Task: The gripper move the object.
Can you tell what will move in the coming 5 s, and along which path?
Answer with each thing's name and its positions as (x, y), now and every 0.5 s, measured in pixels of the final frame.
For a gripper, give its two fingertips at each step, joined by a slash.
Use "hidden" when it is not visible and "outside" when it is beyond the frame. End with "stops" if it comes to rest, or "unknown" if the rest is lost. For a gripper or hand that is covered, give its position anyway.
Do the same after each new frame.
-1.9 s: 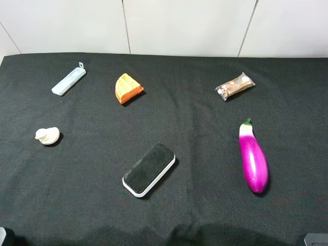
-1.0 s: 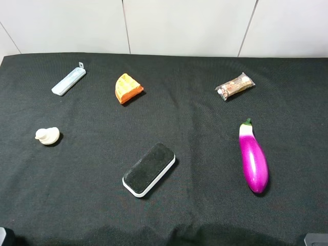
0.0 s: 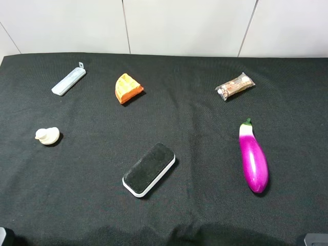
black robot gripper: outside outside (293, 125)/(327, 124) (280, 127)/(321, 126) (259, 134)/(303, 130) (247, 142)/(287, 136) (243, 150)/(279, 143) (238, 158)/(272, 151) (238, 159)/(267, 152) (241, 159)/(265, 153) (244, 159)/(264, 153)

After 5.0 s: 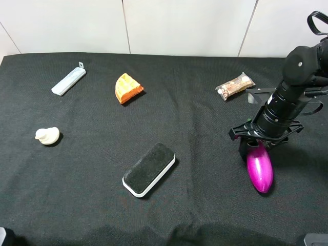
purple toy eggplant: (257, 158) (260, 154) (251, 137) (242, 120) (225, 94) (210, 81) (185, 70) (166, 74) (157, 80) (157, 83) (157, 85)
black robot gripper: (244, 159)/(264, 153) (245, 153)/(267, 147) (235, 136)/(258, 130) (225, 119)/(249, 112) (209, 96)/(232, 89) (194, 82)/(215, 75) (171, 70)/(190, 66) (154, 73)/(172, 70) (146, 77)/(164, 75) (146, 79)/(163, 77) (147, 81)/(164, 79)

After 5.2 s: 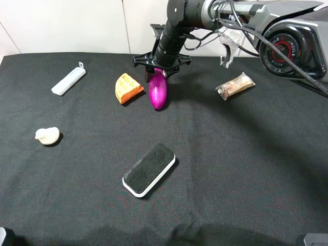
black robot gripper: (147, 82)/(165, 80) (144, 82)/(167, 80) (140, 83)/(170, 80) (142, 73)/(174, 69) (140, 55)/(174, 51) (148, 44)/(184, 40) (178, 57)/(218, 48) (223, 77)/(268, 63) (272, 109)/(317, 92) (310, 144)/(327, 126) outside

